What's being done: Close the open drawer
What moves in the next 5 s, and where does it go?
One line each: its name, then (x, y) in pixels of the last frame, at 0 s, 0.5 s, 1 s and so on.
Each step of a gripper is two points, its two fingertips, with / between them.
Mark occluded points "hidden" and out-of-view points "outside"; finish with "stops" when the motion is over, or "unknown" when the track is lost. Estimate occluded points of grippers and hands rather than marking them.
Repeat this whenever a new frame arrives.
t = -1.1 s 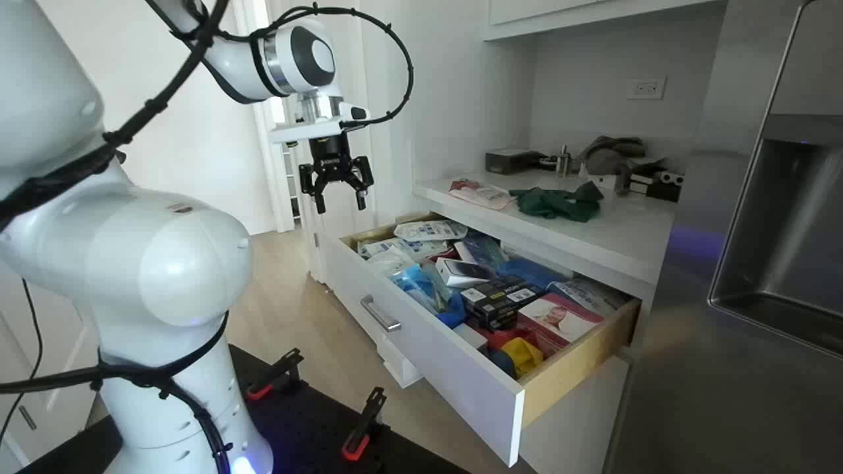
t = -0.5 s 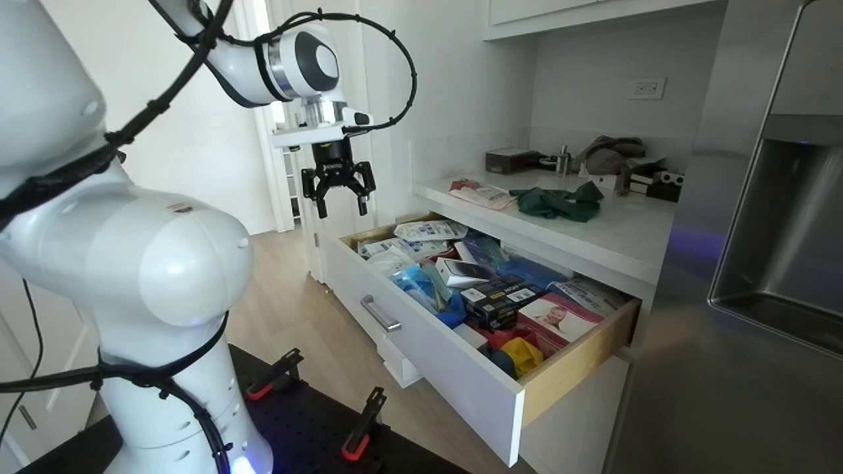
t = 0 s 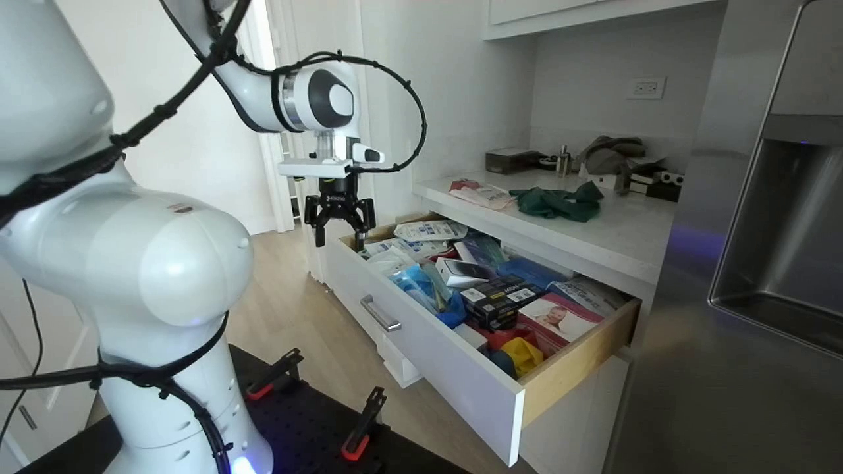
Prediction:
white drawer with metal handle: (466, 316) (466, 316) (466, 316) (467, 315) (473, 312) (485, 307) (495, 302) (504, 297) (510, 292) (515, 288) (522, 283)
gripper: (358, 251)/(322, 247) (343, 270)/(313, 258) (352, 274)/(333, 260) (358, 282)/(355, 278) (391, 287)/(390, 286) (416, 279)/(416, 279) (433, 286)/(433, 286) (459, 281)/(458, 281) (474, 272)/(474, 272) (477, 260)/(477, 260) (490, 249)/(489, 248)

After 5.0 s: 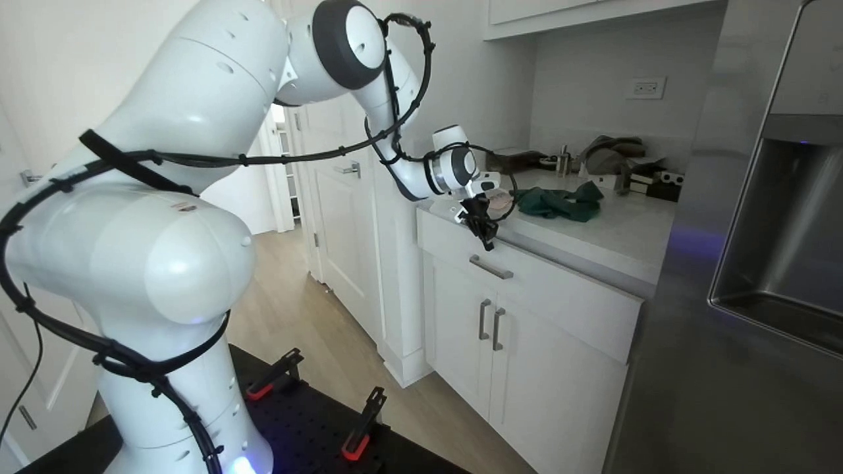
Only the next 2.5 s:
gripper: (490, 249)/(489, 248) (495, 247)/(495, 247) (496, 248)/(495, 248) (484, 244)/(483, 244) (465, 246)/(454, 246) (461, 237)/(434, 240)

